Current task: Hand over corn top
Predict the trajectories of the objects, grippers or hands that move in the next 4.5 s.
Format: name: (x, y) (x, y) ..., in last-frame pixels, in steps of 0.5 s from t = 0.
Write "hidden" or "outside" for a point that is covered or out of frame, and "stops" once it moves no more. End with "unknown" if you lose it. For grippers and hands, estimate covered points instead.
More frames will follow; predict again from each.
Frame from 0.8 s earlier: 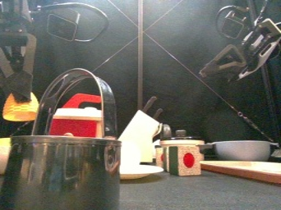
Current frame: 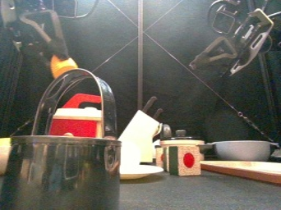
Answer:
yellow toy corn top: (63, 67) (95, 67) (126, 67) (146, 68) (147, 69) (147, 69) (147, 70) (148, 69) (152, 60) (158, 59)
robot's left gripper: (49, 53) (97, 56) (126, 52) (131, 57) (133, 58) (133, 60) (134, 60) (133, 61) (128, 68) (126, 68)
robot's right gripper: (207, 58) (187, 41) (173, 48) (162, 54) (155, 63) (155, 65) (155, 65) (163, 61) (167, 52) (173, 56)

